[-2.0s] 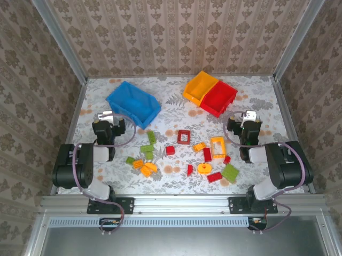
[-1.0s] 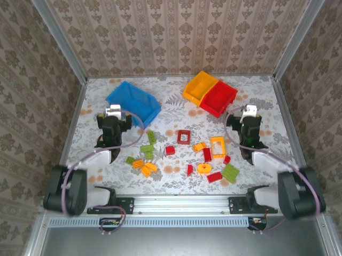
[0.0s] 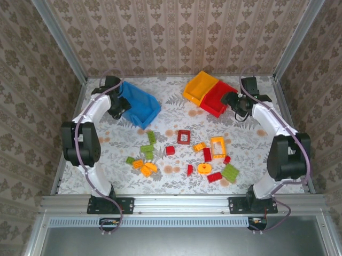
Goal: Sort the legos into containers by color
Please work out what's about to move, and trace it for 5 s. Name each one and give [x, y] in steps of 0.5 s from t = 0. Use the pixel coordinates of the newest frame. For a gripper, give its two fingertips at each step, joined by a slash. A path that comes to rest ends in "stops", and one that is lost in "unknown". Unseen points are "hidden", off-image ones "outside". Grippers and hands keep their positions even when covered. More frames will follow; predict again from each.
blue bin: [134, 105] [142, 110] [151, 107] [154, 105] stops
yellow bin: [200, 89] [199, 90] [192, 97] [183, 109] stops
red bin: [219, 99] [218, 99] [215, 103] [207, 109] stops
robot's left gripper: [121, 114]/[127, 110] [126, 114]/[128, 113] [136, 109]/[138, 109] [140, 104]/[142, 104] [138, 105]/[143, 105] [135, 105]/[145, 103] [149, 137]/[159, 136] [147, 150]/[157, 148] [151, 148]/[161, 148] stops
robot's right gripper: [225, 101]/[236, 109] [222, 100]/[230, 105] [223, 106]/[225, 106] [214, 112]/[216, 112] [212, 110]/[218, 110] [223, 111]/[232, 112] [226, 134]/[234, 136] [214, 146]/[221, 147] [214, 165]/[222, 165] [203, 173]/[219, 172] [217, 165]/[236, 171]

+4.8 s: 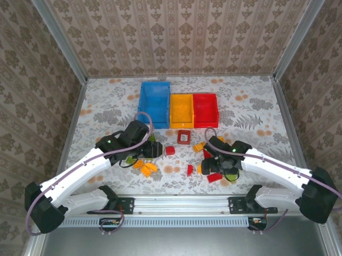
long green brick: [228, 175] [228, 175] [228, 175] [229, 175] [230, 177] [230, 177] [230, 173] hidden [204, 115] hidden hidden
robot's left gripper: [150, 149]/[160, 150] [150, 150]/[160, 150] [150, 150]/[160, 150] [152, 149]/[163, 150] [158, 147]/[167, 148] [157, 148]/[167, 149] [156, 149]/[165, 150] [163, 131]/[173, 133] [170, 123]/[180, 124] [191, 129]/[199, 130] [206, 143]/[214, 142]
robot's right gripper: [206, 170]/[224, 170] [226, 167]/[243, 176] [228, 178]/[239, 185] [226, 179]/[238, 185] [229, 176]/[239, 182] [228, 176]/[235, 182] [229, 175]/[233, 179] [216, 133]/[221, 136] [199, 113]/[206, 116] [213, 104]/[223, 108] [238, 130]/[248, 135]

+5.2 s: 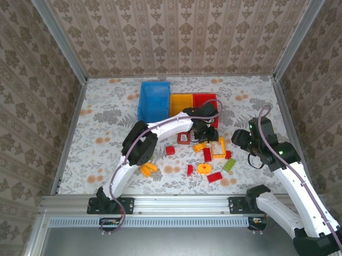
orange rectangular frame piece: [217, 147] [217, 144] [173, 110] [156, 97] [158, 103] [158, 108] stops
red square frame piece: [184, 137] [184, 137] [184, 137] [184, 137] [184, 137] [184, 137] [184, 137] [185, 137] [183, 128] [182, 120] [181, 116]
small red brick: [228, 155] [243, 153] [248, 151] hidden hidden hidden hidden hidden hidden hidden hidden
robot's left gripper: [209, 143]/[215, 142] [211, 140]/[211, 140] [173, 101]/[174, 101] [149, 92]/[149, 92] [151, 98]/[151, 98] [150, 97]/[155, 97] [153, 113]/[164, 113] [151, 127]/[161, 127] [151, 127]/[160, 127] [143, 135]/[153, 134] [130, 160]/[141, 156]
robot's right gripper: [236, 136]/[246, 141] [235, 137]/[245, 141] [218, 132]/[226, 134] [185, 128]/[196, 127] [168, 124]/[183, 118] [188, 128]/[201, 126] [187, 137]/[197, 138] [189, 136]/[192, 136] [185, 116]/[186, 116] [183, 116]/[188, 116] [176, 118]/[187, 117]

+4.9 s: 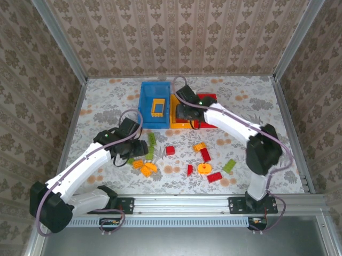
long green brick: [229, 166] [229, 166] [229, 166] [229, 166] [229, 166] [229, 166] [229, 166] [228, 166] [216, 134] [204, 114] [200, 112]
orange brick: [138, 164] [138, 164] [138, 164] hidden hidden hidden [157, 118] hidden [156, 118] stops
robot's left gripper: [133, 153]/[144, 150] [130, 176]/[140, 164] [137, 171]/[140, 156] [138, 165]/[139, 159] [145, 128]/[148, 123] [154, 114]/[158, 111] [153, 119]/[161, 115] [156, 118]/[168, 113] [163, 135]/[174, 136] [163, 144]/[175, 147] [163, 149]/[178, 151]
robot's right gripper: [180, 113]/[189, 113] [166, 150]/[176, 145] [163, 153]/[173, 147] [163, 152]/[172, 146] [179, 119]/[190, 118] [191, 119]/[202, 119] [204, 137]/[217, 139] [222, 160]/[234, 167] [216, 138]/[221, 140] [200, 107]/[207, 109] [202, 105]/[214, 108]

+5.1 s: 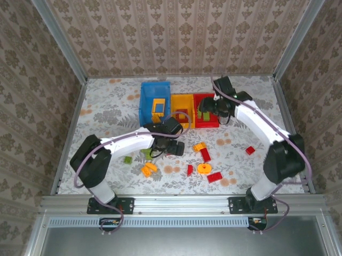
red square brick: [170, 150] hidden hidden hidden hidden [177, 110] [177, 110] [177, 109] [177, 108] hidden [177, 108]
robot's left gripper: [162, 148]/[178, 151] [164, 153]/[173, 154] [173, 133]/[180, 134] [178, 99]/[185, 100] [177, 105]/[189, 106] [177, 99]/[191, 101] [192, 127]/[204, 134] [210, 135]/[220, 144] [209, 133]/[220, 142] [164, 108]/[181, 110] [142, 125]/[159, 125]
robot's right gripper: [203, 108]/[215, 111] [193, 141]/[203, 141] [195, 136]/[206, 134] [196, 115]/[210, 115] [199, 116]/[214, 116] [211, 121]/[227, 123] [240, 125]/[255, 133] [247, 144]/[255, 152] [246, 146]/[250, 150] [190, 108]/[196, 109] [179, 104]/[186, 105]

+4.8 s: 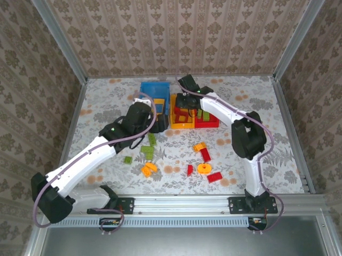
orange curved brick: [151, 167] [151, 167] [151, 167] [151, 167] [153, 166] [153, 166] hidden hidden [153, 116] [150, 118] [151, 118]
robot's left gripper: [148, 118]/[165, 118] [138, 132]/[154, 131] [135, 144]/[149, 141] [146, 169]/[154, 161] [153, 168]/[159, 161] [155, 169]/[159, 165] [159, 155]/[161, 152] [156, 116]/[158, 114] [151, 118]/[159, 116] [130, 111]/[143, 105] [112, 133]/[125, 126]
robot's right gripper: [179, 103]/[185, 104] [177, 105]/[186, 105] [175, 111]/[186, 109] [172, 155]/[181, 147] [173, 160]/[180, 149] [172, 159]/[179, 148] [173, 155]/[182, 145] [167, 124]/[180, 117] [157, 133]/[170, 125] [149, 140]/[162, 135] [146, 141]/[156, 139]

